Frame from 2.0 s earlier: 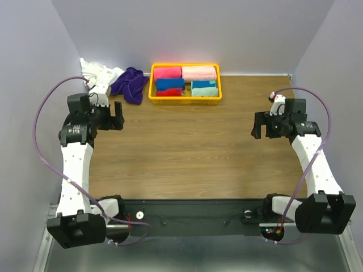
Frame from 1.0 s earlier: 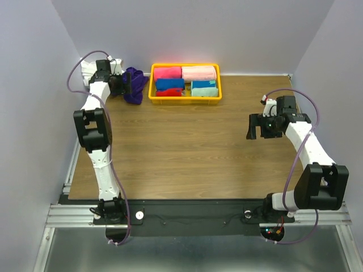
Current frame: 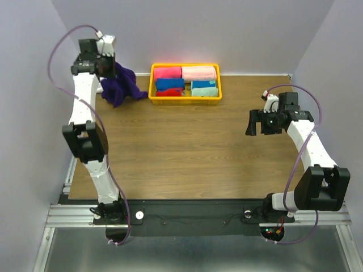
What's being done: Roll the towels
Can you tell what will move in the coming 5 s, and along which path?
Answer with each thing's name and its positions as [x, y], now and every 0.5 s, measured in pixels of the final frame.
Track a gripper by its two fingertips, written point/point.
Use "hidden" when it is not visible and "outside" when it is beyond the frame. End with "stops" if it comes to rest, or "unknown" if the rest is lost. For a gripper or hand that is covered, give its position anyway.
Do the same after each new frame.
purple towel: [121, 86] [140, 107] [185, 140] [199, 153] [205, 154] [205, 154] [205, 154] [205, 154] [205, 154] [203, 144] [194, 128]
robot's left gripper: [117, 73]/[117, 73] [143, 86]/[143, 86] [177, 125]/[177, 125] [214, 138]/[214, 141] [185, 137]/[188, 151] [154, 125]/[162, 132] [148, 134]/[154, 145] [182, 167]/[180, 179] [190, 174]/[188, 180] [199, 145]/[199, 145] [182, 82]/[182, 82]
robot's right gripper: [246, 133]/[263, 131] [245, 118]/[260, 116] [242, 122]/[255, 119] [239, 127]/[248, 126] [239, 132]/[246, 131] [201, 160]/[205, 154] [191, 168]/[196, 159] [221, 139]/[232, 133] [231, 140]/[241, 137] [230, 140]/[241, 137] [228, 138]/[238, 135]

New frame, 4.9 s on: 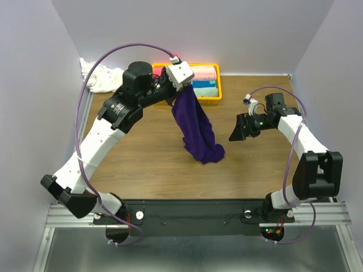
purple towel: [197, 127] [188, 129] [182, 129] [191, 127] [201, 147] [204, 157] [203, 157] [202, 153] [210, 137] [204, 138] [192, 148]
robot's left gripper: [188, 85]/[188, 85] [170, 86]/[170, 86] [155, 88]/[155, 88] [145, 95]/[145, 95] [141, 139]/[141, 139] [140, 136]/[140, 136] [141, 136]/[141, 136] [138, 124]/[138, 124] [125, 108]/[125, 108] [119, 113]/[119, 113] [124, 119]/[130, 122]
robot's right gripper: [229, 139]/[239, 136] [219, 143]/[227, 141] [207, 148]/[207, 148] [232, 115]/[232, 115] [226, 176]/[231, 162] [236, 152]/[240, 146] [233, 170]/[237, 163] [240, 134]/[240, 134] [284, 108]/[284, 108] [287, 111]/[287, 111] [249, 120]/[262, 120]

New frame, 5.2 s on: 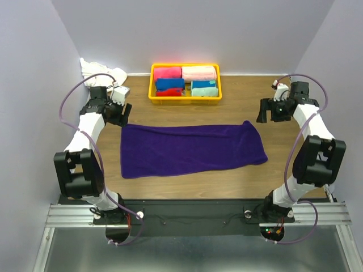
purple towel: [190, 148] [190, 148] [190, 148] [190, 149] [189, 149] [192, 135] [198, 118] [202, 106] [200, 134] [197, 148] [197, 148]
robot's left gripper: [114, 116]/[128, 122] [118, 159]/[123, 167] [121, 166]/[124, 176] [126, 170]/[126, 177] [127, 171]/[127, 171] [129, 154]/[129, 154] [123, 109]/[123, 109] [122, 91]/[122, 91] [122, 148]/[122, 148] [117, 158]/[118, 171] [122, 128]/[126, 136]
robot's right gripper: [257, 121]/[272, 119] [261, 164]/[269, 161] [259, 167]/[265, 165] [254, 164]/[261, 163] [256, 159]/[256, 159] [273, 141]/[273, 141] [293, 95]/[293, 95] [286, 93]/[286, 93] [276, 147]/[276, 147] [277, 160]/[289, 153] [275, 128]/[284, 125]

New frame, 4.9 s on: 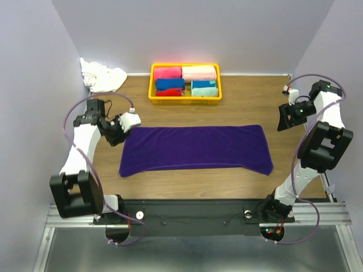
purple towel: [197, 148] [197, 148] [197, 148] [196, 147] [196, 148] [196, 149] [196, 149] [196, 149] [196, 149] [198, 125] [198, 121]
robot's left gripper: [120, 133]/[124, 141] [125, 119]/[131, 125] [128, 123]/[133, 128] [130, 123]/[130, 123] [128, 127]/[128, 127] [128, 128]/[128, 128] [128, 128]/[128, 128] [128, 128]/[128, 128] [128, 128]/[128, 128] [124, 105]/[124, 105] [113, 97]/[113, 97]
robot's right gripper: [278, 130]/[287, 127] [257, 121]/[264, 120] [253, 128]/[257, 127] [257, 126]/[257, 126] [260, 136]/[260, 136] [255, 134]/[259, 132] [258, 134]/[262, 133] [263, 133]/[265, 132] [261, 135]/[262, 135] [276, 106]/[276, 106] [293, 99]/[293, 99]

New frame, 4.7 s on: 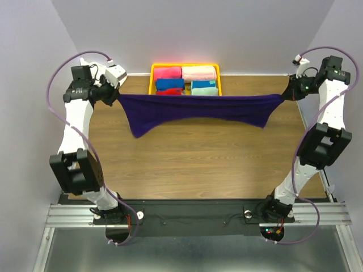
purple towel: [197, 110] [199, 128] [201, 146] [196, 141] [195, 137] [196, 144] [196, 145] [196, 145] [196, 145] [195, 145] [188, 142]
robot's left gripper: [120, 95]/[120, 95] [112, 109]/[112, 109] [113, 116]/[113, 116] [120, 113]/[120, 113] [122, 122]/[122, 122] [123, 148]/[123, 148] [122, 148]/[122, 148] [122, 157]/[124, 164] [127, 143]/[129, 147] [139, 148]/[141, 150] [131, 130]/[133, 132]
robot's right gripper: [281, 97]/[281, 97] [299, 105]/[299, 105] [292, 111]/[292, 111] [269, 109]/[269, 109] [268, 119]/[268, 119] [269, 130]/[269, 130] [268, 136]/[268, 136] [269, 145]/[275, 139] [264, 133]/[268, 129] [259, 147]/[263, 144] [257, 157]/[260, 153]

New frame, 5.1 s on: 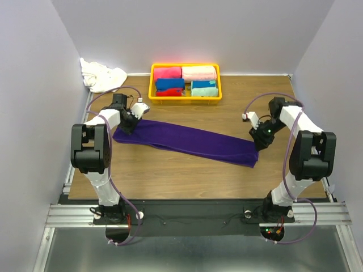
purple towel: [186, 141] [186, 141] [186, 141] [186, 141] [187, 141] [186, 141] [186, 141] [186, 142] [185, 135] stops
robot's left gripper: [131, 131]/[133, 132] [131, 130]/[133, 132] [131, 131]/[133, 132] [131, 130]/[133, 132] [131, 131]/[132, 132] [130, 131]/[132, 132] [131, 131]/[132, 132] [130, 131]/[132, 133] [128, 141]/[130, 143] [130, 141]/[132, 142] [131, 140]/[133, 141]
robot's right gripper: [256, 151]/[258, 148] [253, 156]/[255, 153] [251, 158]/[254, 154] [252, 155]/[253, 154] [254, 134]/[254, 134] [258, 156]/[258, 156] [256, 161]/[258, 154] [249, 147]/[251, 144] [250, 141]/[254, 137] [253, 125]/[262, 121] [249, 134]/[258, 134]

